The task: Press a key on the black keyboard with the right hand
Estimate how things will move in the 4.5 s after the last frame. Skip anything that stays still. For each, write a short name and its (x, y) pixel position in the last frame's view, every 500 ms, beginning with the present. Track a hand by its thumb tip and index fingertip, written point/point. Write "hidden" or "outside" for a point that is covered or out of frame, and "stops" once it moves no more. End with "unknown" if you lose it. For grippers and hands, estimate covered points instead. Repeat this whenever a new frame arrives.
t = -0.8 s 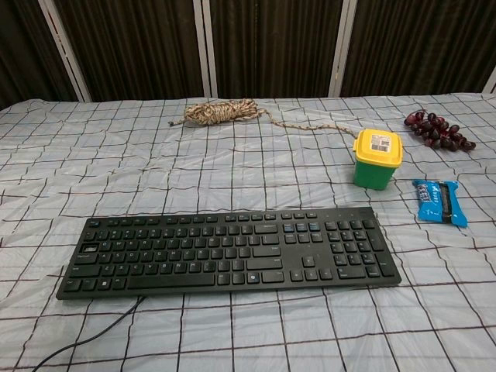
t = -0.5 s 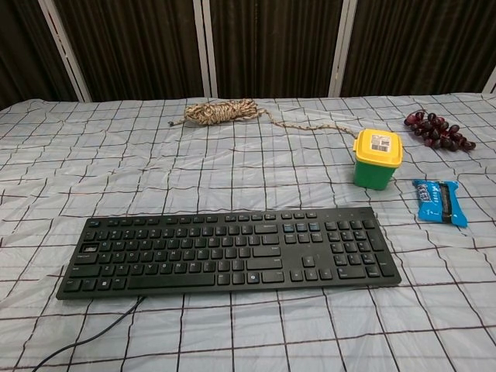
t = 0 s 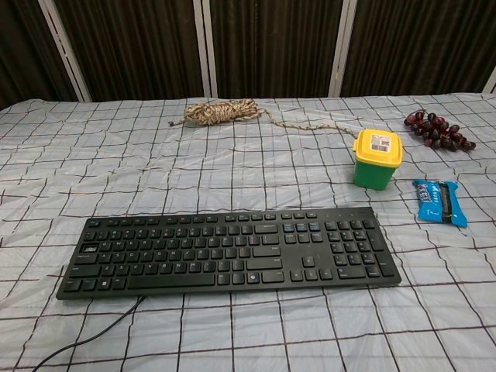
right robot hand: outside outside (448, 202)/(386, 126) (414, 249)/(352, 181) (396, 292)/(336, 234) (381, 306)/(324, 247) (371, 314)/(315, 260) (365, 316)/(311, 263) (367, 299)/(315, 245) (422, 250)/(366, 177)

